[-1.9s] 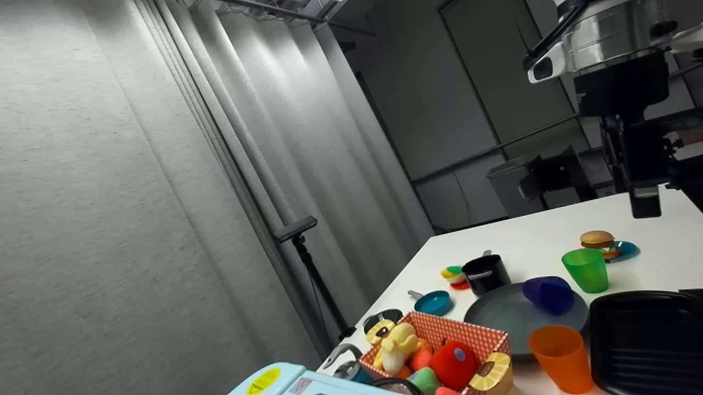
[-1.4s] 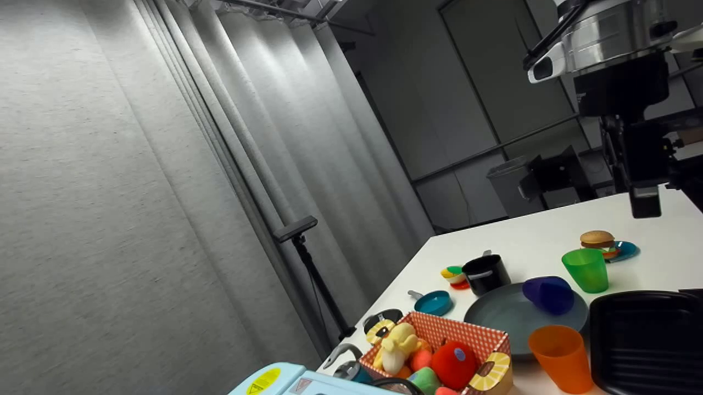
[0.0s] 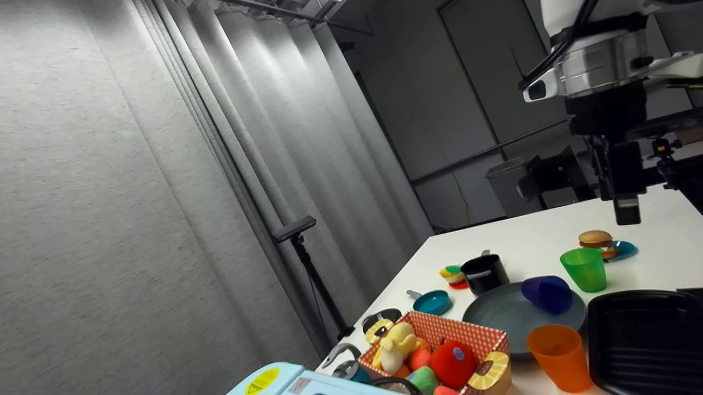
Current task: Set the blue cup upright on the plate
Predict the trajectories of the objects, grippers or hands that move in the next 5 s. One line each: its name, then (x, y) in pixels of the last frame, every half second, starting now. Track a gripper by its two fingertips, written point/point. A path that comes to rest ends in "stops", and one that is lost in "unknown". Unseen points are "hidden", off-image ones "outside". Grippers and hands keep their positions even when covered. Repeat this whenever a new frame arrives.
gripper: (612, 197)/(630, 220) (593, 225)/(607, 246) (590, 225)/(603, 246) (590, 227)/(604, 248) (568, 237)/(579, 262) (569, 246)/(587, 274) (558, 240)/(582, 269) (551, 244)/(574, 275) (542, 254)/(563, 287) (534, 265)/(549, 293) (538, 282)/(543, 292)

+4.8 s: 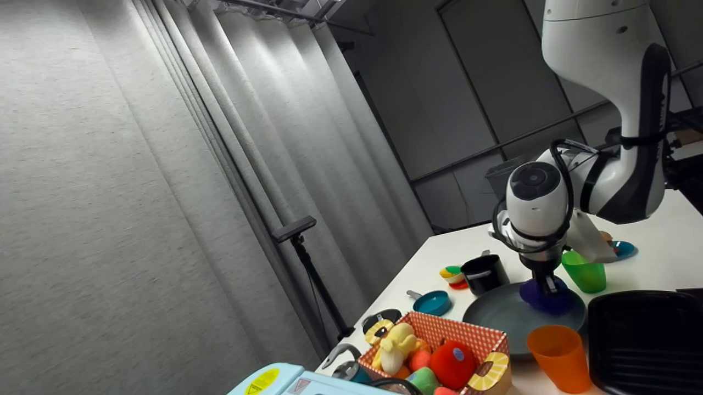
blue plastic cup: (546, 294) (540, 290) (540, 304) (531, 317) (526, 295) (525, 289) (522, 288) (519, 289) (518, 290) (520, 290) (527, 293)
gripper: (538, 278)/(547, 295) (532, 280)/(533, 283) (538, 296)/(538, 298) (536, 316)/(535, 318) (533, 290)/(532, 292) (538, 284)/(537, 286) (536, 283)/(535, 285) (534, 285)/(533, 287) (533, 285)/(531, 287) (533, 285)/(531, 287) (544, 289)/(543, 291)

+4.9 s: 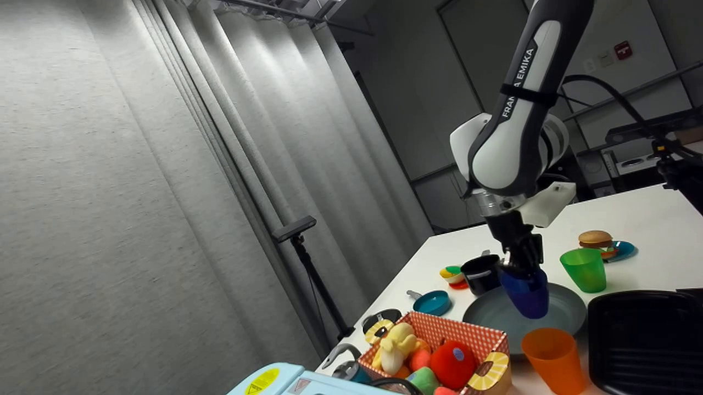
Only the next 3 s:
blue plastic cup: (526, 293) (528, 294) (529, 300) (531, 306) stops
gripper: (541, 288)/(539, 290) (543, 289)/(541, 291) (546, 301)/(544, 303) (540, 289)/(528, 304) (532, 272)/(513, 295) (524, 252)/(505, 276) (522, 240)/(503, 264)

